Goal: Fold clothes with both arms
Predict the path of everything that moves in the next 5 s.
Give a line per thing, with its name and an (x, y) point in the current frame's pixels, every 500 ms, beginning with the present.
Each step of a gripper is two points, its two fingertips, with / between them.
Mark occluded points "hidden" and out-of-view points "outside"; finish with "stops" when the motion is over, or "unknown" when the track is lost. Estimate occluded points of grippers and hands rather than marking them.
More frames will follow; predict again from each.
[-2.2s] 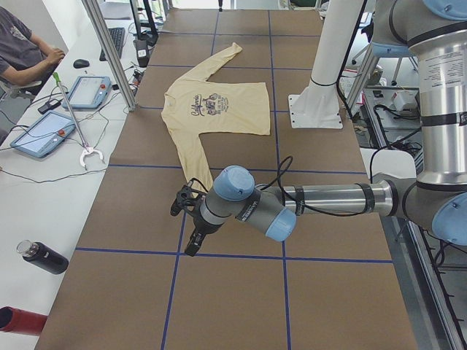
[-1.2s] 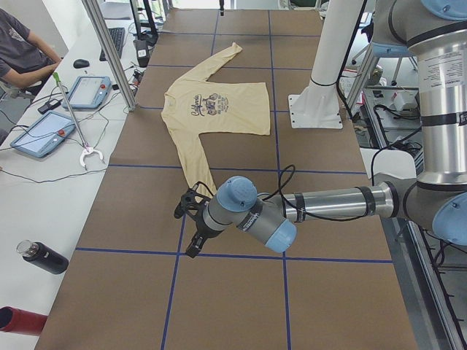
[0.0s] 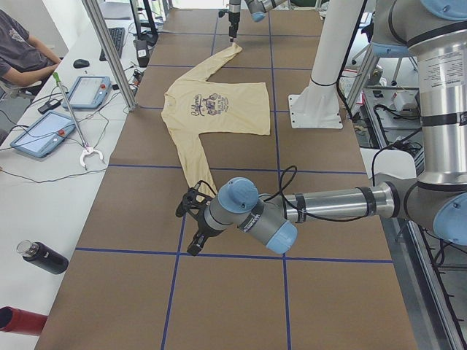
robot's left gripper: (191, 248)/(204, 225) (191, 248)/(204, 225) (191, 248)/(204, 225) (191, 249)/(204, 226) (191, 249)/(204, 226) (191, 249)/(205, 225) (191, 248)/(205, 225) (192, 248)/(205, 225) (199, 236)/(211, 213) (207, 218)/(214, 198) (207, 209)/(211, 196)
robot's right gripper: (232, 43)/(235, 39) (233, 45)/(236, 41) (233, 46)/(236, 42) (232, 44)/(233, 44) (210, 51)/(210, 51) (189, 68)/(189, 68) (187, 88)/(187, 88) (187, 109)/(189, 108) (182, 111)/(190, 106) (189, 90)/(198, 87) (195, 66)/(203, 63)

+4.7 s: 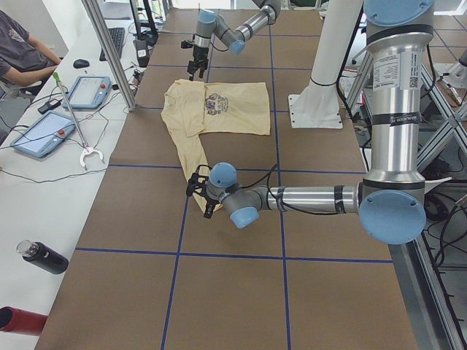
robot's left gripper: (207, 213)/(213, 195) (206, 210)/(210, 200) (203, 217)/(206, 208) (204, 219)/(206, 210) (204, 217)/(206, 210) (205, 213)/(206, 213) (210, 197)/(210, 197) (208, 208)/(209, 204) (207, 214)/(209, 208) stops
robot's right gripper: (192, 82)/(201, 79) (197, 58)/(205, 56) (203, 51)/(210, 49) (204, 50)/(211, 48) (204, 48)/(212, 46) stops

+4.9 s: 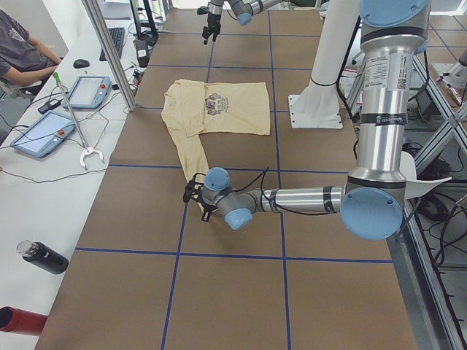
yellow long-sleeve shirt: (208, 121) (208, 121) (208, 121) (208, 118) (209, 115) (211, 110) stops
robot's left gripper: (206, 216)/(209, 209) (205, 217)/(208, 210) (206, 213)/(206, 212) (200, 179)/(200, 179) (202, 123)/(202, 123) (201, 86)/(201, 86) (198, 71)/(198, 71) (199, 72)/(199, 72) (200, 73)/(198, 64) (209, 81)/(207, 69) (209, 102)/(209, 88)
robot's right gripper: (206, 45)/(214, 43) (206, 45)/(214, 43) (206, 45)/(214, 43) (208, 45)/(215, 42) (214, 40)/(219, 35) (216, 38)/(221, 33) (217, 38)/(221, 32) (217, 37)/(221, 32) (218, 38)/(222, 33) (228, 53)/(234, 48) (252, 72)/(259, 69)

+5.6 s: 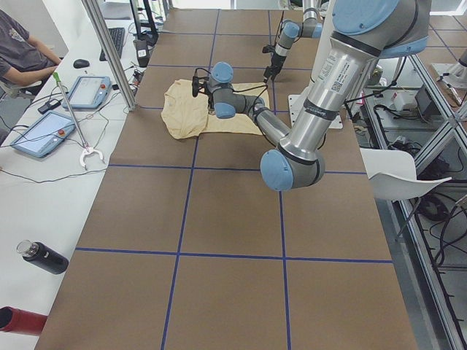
robot's left gripper: (209, 108)/(209, 94) (209, 108)/(209, 94) (209, 110)/(209, 96) (209, 111)/(209, 97) (209, 111)/(209, 97) (209, 111)/(209, 97) (209, 112)/(209, 98) (209, 111)/(209, 97) (214, 117)/(213, 103) (245, 123)/(242, 111) (260, 130)/(256, 119)

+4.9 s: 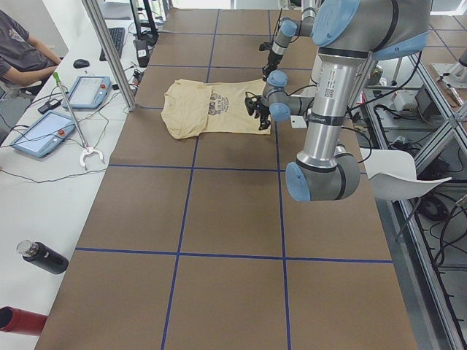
yellow long-sleeve shirt: (214, 108) (214, 108) (214, 108) (214, 108) (214, 107) (220, 106) (226, 105) (220, 106) (216, 107) (212, 107) (209, 107)
robot's left gripper: (259, 129)/(256, 118) (263, 133)/(259, 122) (268, 135)/(264, 126) (271, 135)/(268, 127) (270, 132)/(269, 131) (273, 125)/(273, 125) (285, 118)/(284, 118) (267, 108)/(267, 108) (226, 112)/(226, 112) (204, 115)/(204, 115) (191, 123)/(191, 123)
robot's right gripper: (264, 81)/(264, 81) (264, 81)/(264, 81) (264, 81)/(264, 81) (264, 81)/(264, 81) (264, 81)/(264, 81) (268, 79)/(268, 79) (283, 72)/(283, 72) (267, 70)/(267, 70) (229, 67)/(229, 67) (209, 69)/(209, 69) (201, 78)/(201, 78)

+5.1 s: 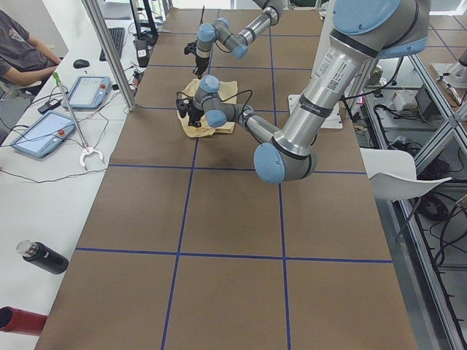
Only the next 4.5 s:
robot's left gripper: (190, 125)/(190, 125) (185, 130)/(185, 130) (185, 131)/(185, 131) (184, 132)/(183, 128) (182, 122)/(181, 118) (184, 121)/(183, 116) (185, 126)/(184, 122) (185, 128)/(184, 124) stops
robot's right gripper: (200, 79)/(200, 79) (198, 82)/(198, 82) (195, 83)/(196, 83) (189, 85)/(195, 79) (190, 73)/(197, 68) (213, 75)/(221, 73) (223, 82)/(231, 80) (228, 84)/(235, 82) (230, 84)/(235, 83) (234, 80)/(234, 80)

